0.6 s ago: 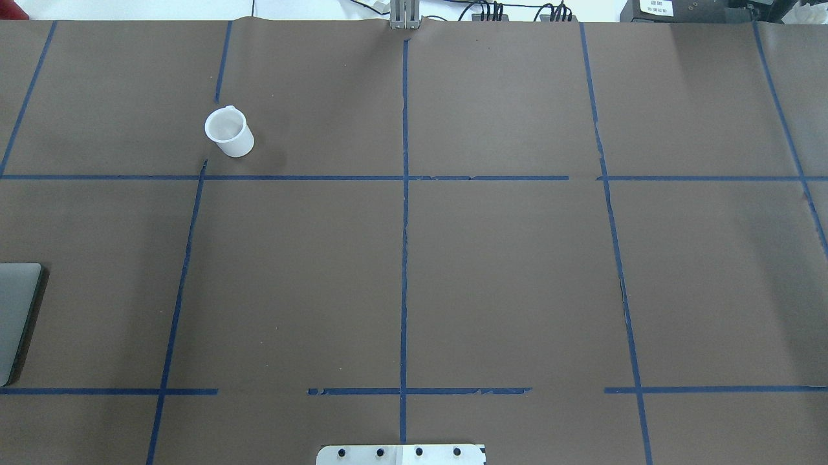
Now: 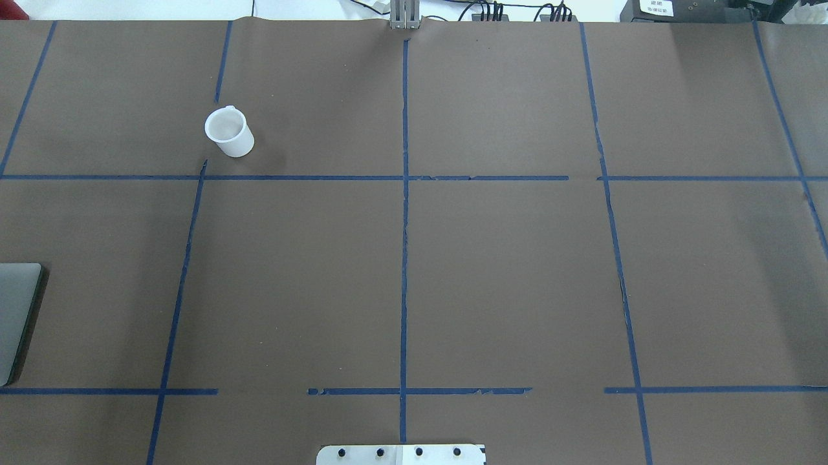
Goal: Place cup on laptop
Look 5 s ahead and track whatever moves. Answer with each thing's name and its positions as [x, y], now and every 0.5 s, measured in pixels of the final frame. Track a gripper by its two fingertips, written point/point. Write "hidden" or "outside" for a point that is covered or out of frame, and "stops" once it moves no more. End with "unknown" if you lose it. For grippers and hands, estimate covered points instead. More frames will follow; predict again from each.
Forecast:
white cup: [229, 132] [229, 132] [229, 132] [229, 132] [229, 132] [229, 132] [229, 132] [212, 117] [194, 100] [182, 90] hidden
robot's left gripper: outside outside outside/[1, 116] [106, 89]/[152, 87] [183, 82]/[228, 80] [210, 104]/[253, 103] [213, 120]/[253, 120] [232, 128]/[244, 128] [220, 99]/[228, 98] [148, 79]/[157, 78] outside/[4, 122]

